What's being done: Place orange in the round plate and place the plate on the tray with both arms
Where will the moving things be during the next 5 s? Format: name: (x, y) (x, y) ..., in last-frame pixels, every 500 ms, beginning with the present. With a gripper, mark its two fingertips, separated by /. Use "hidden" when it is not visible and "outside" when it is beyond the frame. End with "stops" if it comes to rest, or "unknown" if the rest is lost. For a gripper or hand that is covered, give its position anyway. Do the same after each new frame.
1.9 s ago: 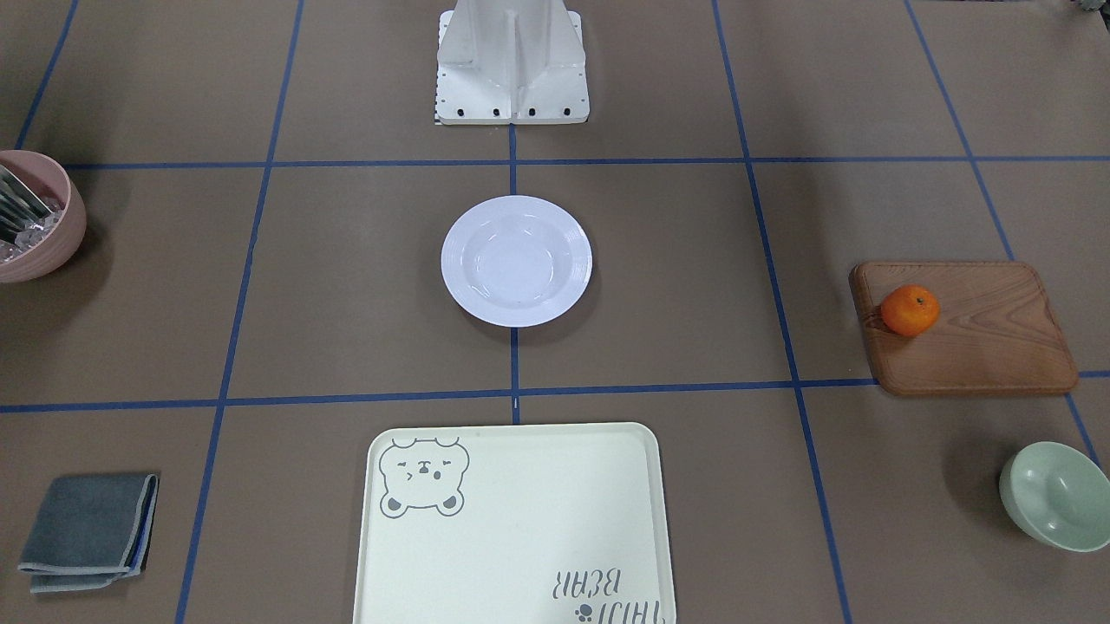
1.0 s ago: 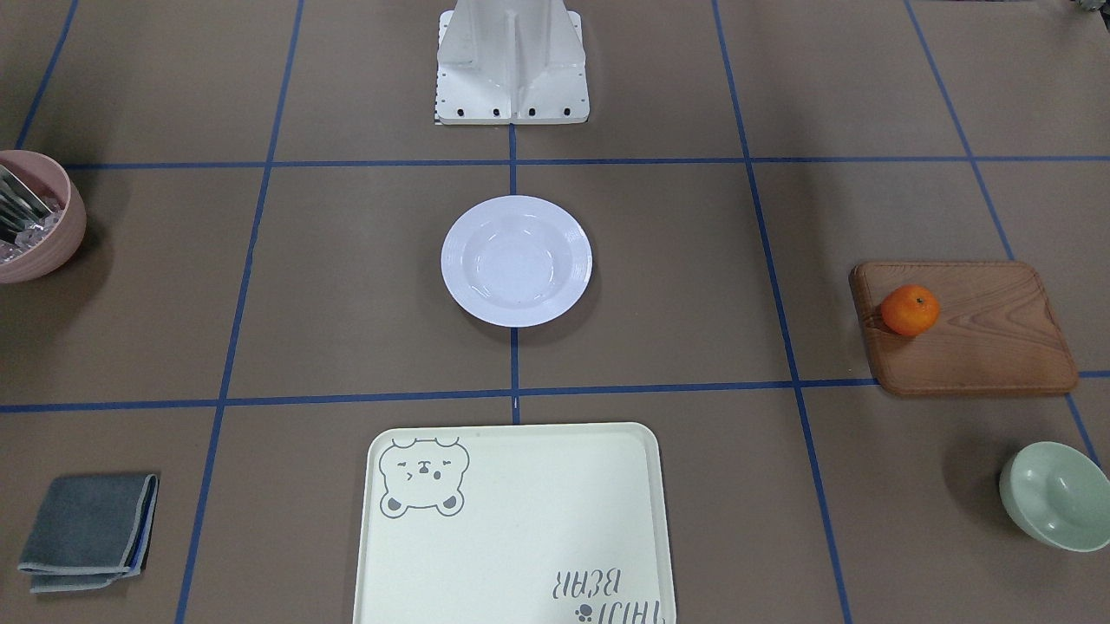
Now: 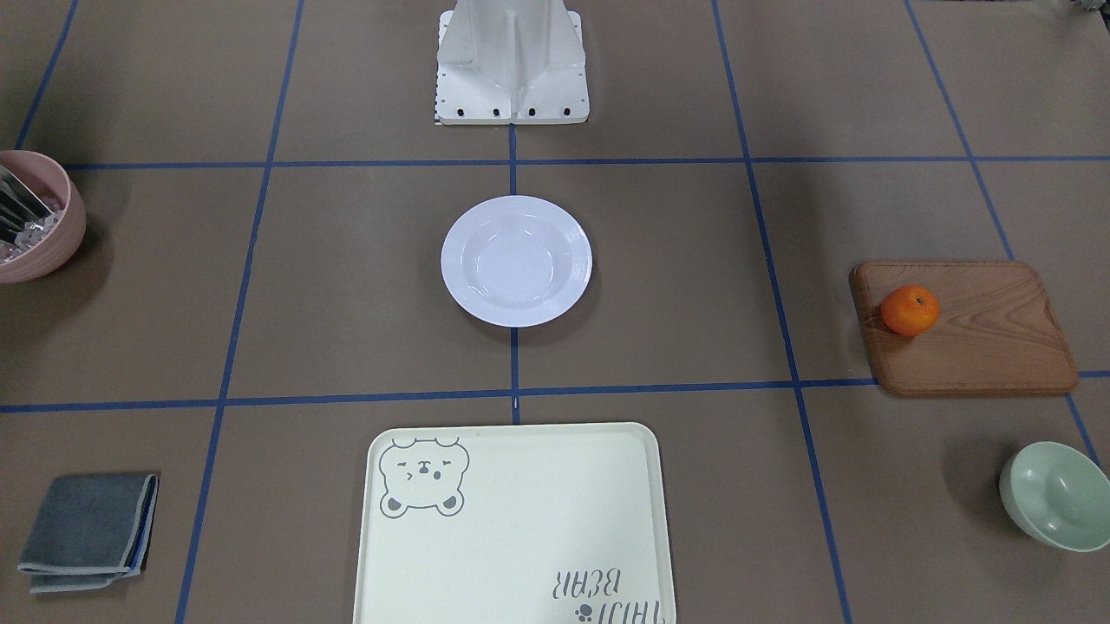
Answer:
orange: (909, 310) (909, 310) (909, 310) (909, 310) (909, 310) (909, 310) (909, 311) (908, 311) (883, 305) (858, 299) (783, 288)
robot's left gripper: outside outside outside (1074, 292)/(1007, 279) (998, 297)/(934, 288) (951, 300)/(889, 293) (942, 306)/(882, 300) (939, 324)/(881, 317) (927, 325)/(880, 318) (905, 312)/(857, 301) (809, 310)/(759, 303)
robot's right gripper: outside outside outside (70, 233)/outside (197, 214)/(117, 214) (226, 209)/(147, 208) (226, 210)/(148, 210) (226, 212)/(148, 212) (225, 214)/(146, 213) (243, 210)/(166, 213) (314, 197)/(243, 218)

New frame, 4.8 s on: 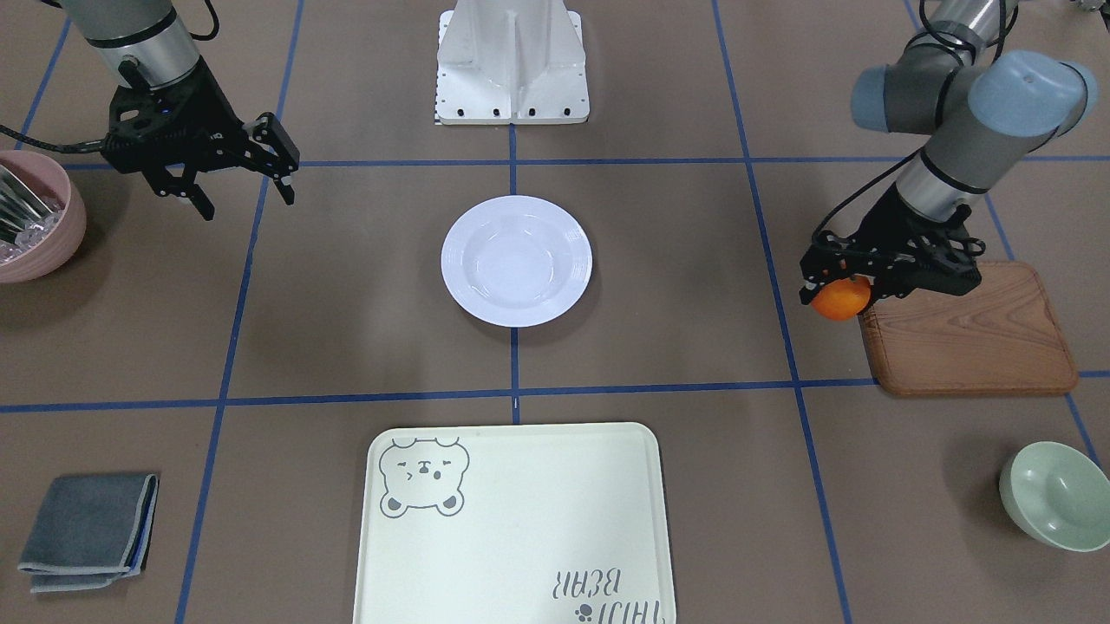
orange: (841, 295) (673, 274) (598, 264) (533, 254) (513, 257) stops
robot's left gripper: (856, 312)/(808, 303) (695, 292)/(644, 290) (585, 264)/(536, 265) (543, 263)/(496, 266) (540, 267)/(487, 270) (574, 260)/(510, 257) (784, 303)/(711, 291) (1059, 327)/(974, 309) outside outside outside
robot's right gripper: (288, 201)/(214, 215) (347, 192)/(282, 222) (359, 191)/(296, 218) (364, 191)/(302, 216) (364, 193)/(302, 216) (361, 203)/(301, 215) (364, 210)/(308, 212) (397, 199)/(349, 200) (433, 184)/(387, 187) (473, 185)/(433, 185) (483, 207)/(447, 206)

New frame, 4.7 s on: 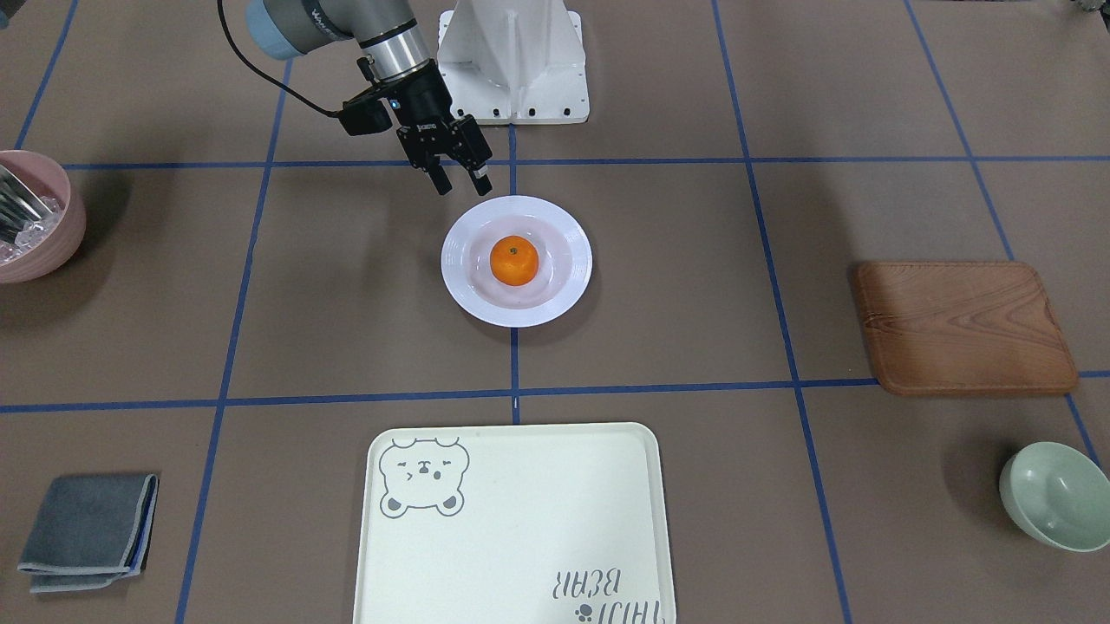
orange: (513, 260) (513, 260) (513, 260) (514, 260) (514, 261) (515, 262) (523, 262) (534, 263) (546, 266) (563, 275) (567, 312)
white round plate: (515, 260) (515, 260) (515, 260) (515, 260) (517, 261) (518, 262) (524, 262) (532, 263) (540, 263) (548, 262) (547, 290)
robot's right gripper: (484, 193)/(447, 192) (481, 213)/(445, 210) (479, 222)/(450, 220) (489, 225)/(462, 222) (490, 229)/(464, 226) (488, 232)/(466, 229) (494, 235)/(473, 233) (494, 236)/(484, 235) (499, 223)/(495, 223) (510, 211)/(508, 211) (500, 232)/(499, 232)

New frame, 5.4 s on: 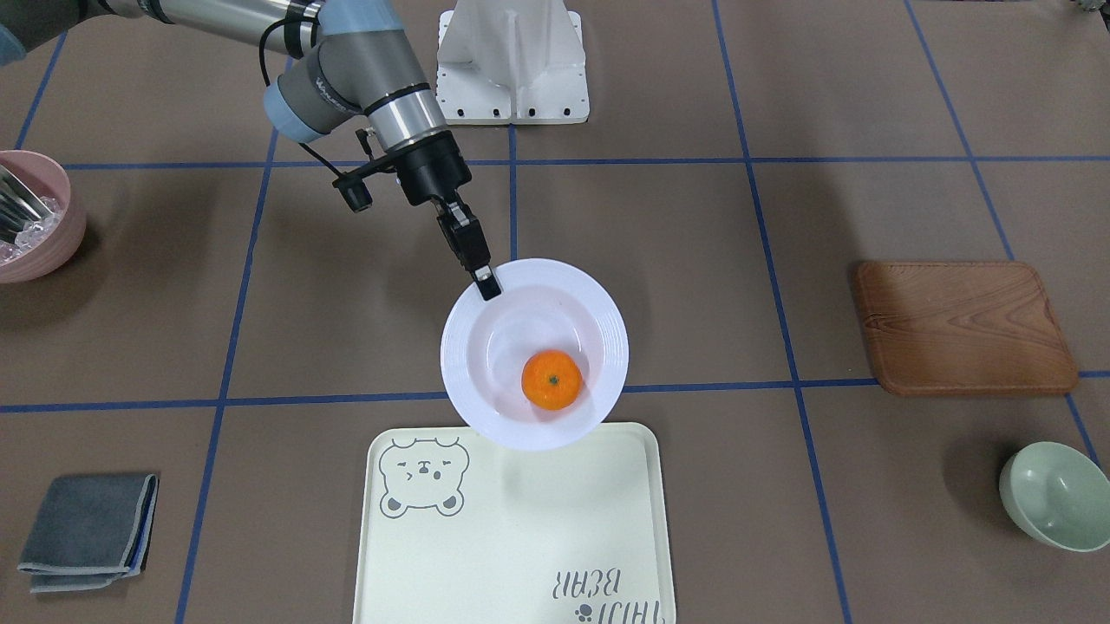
orange: (552, 380) (535, 446) (518, 512) (504, 561) (503, 556) stops
white round plate: (534, 354) (523, 420) (512, 487) (504, 537) (509, 534) stops
robot's right gripper: (493, 298)/(492, 298) (496, 416)/(496, 415) (491, 461)/(490, 460) (498, 465)/(492, 451) (526, 439)/(490, 414) (440, 385)/(381, 366) (170, 381)/(84, 384) outside outside outside outside

